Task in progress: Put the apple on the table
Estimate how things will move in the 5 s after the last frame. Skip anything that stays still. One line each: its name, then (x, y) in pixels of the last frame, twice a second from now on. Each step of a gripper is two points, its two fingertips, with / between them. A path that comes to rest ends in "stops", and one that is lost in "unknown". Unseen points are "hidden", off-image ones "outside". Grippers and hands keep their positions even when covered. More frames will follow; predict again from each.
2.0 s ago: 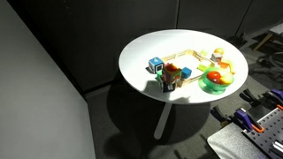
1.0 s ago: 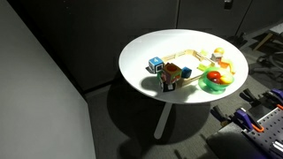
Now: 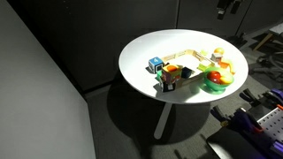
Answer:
gripper: (233, 14)/(221, 20) (234, 16)/(221, 22) (240, 22)/(227, 27) (238, 31)/(228, 37) (235, 44)/(226, 50) (242, 52)/(234, 59) (242, 61)/(234, 68) (236, 65)/(229, 73) (234, 68)/(228, 77) (231, 69)/(227, 79) (227, 71)/(224, 80)

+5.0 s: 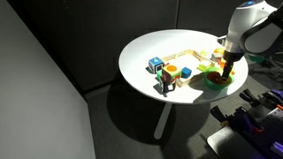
yellow-red apple: (226, 79) (226, 79) (226, 79) (226, 79) (226, 79) (226, 80) (225, 80) (225, 80) (225, 79) (225, 74) (230, 66)
gripper: (227, 71)/(224, 80) (226, 71)/(222, 80) (226, 71)/(222, 80) (225, 70)/(221, 78) (226, 71)/(222, 79) (225, 71)/(223, 79) (226, 72)/(223, 81) (226, 74)/(224, 83) (225, 76)/(223, 82) (224, 70)/(222, 77) (228, 63)/(225, 68)

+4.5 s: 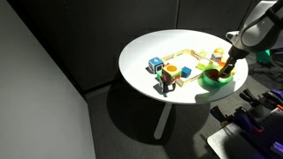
yellow-red apple: (225, 73) (230, 66) (236, 58) (236, 52) (226, 51) (219, 49) (216, 50) (211, 54) (203, 51) (194, 44) (185, 37)
gripper: (224, 70)/(222, 76) (229, 62)/(226, 68) (241, 55)/(237, 59) (238, 50)/(233, 53) (227, 49)/(223, 52) (220, 47)/(215, 50) (218, 48)/(213, 50) (218, 50)/(212, 52) (218, 50)/(211, 53) (221, 50)/(214, 54) (227, 50)/(221, 54)

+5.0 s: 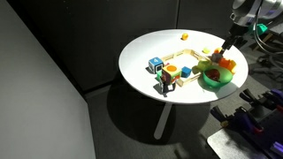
yellow-red apple: (185, 37) (183, 32) (182, 28) hidden hidden hidden hidden hidden hidden hidden hidden
gripper: (227, 50)/(221, 54) (235, 52)/(229, 55) (247, 52)/(240, 56) (259, 50)/(252, 55) (263, 51)/(256, 56) (266, 50)/(260, 55) (268, 47)/(262, 52) (269, 42)/(263, 47) (260, 39)/(252, 44) (246, 39)/(235, 44) (249, 43)/(235, 49)

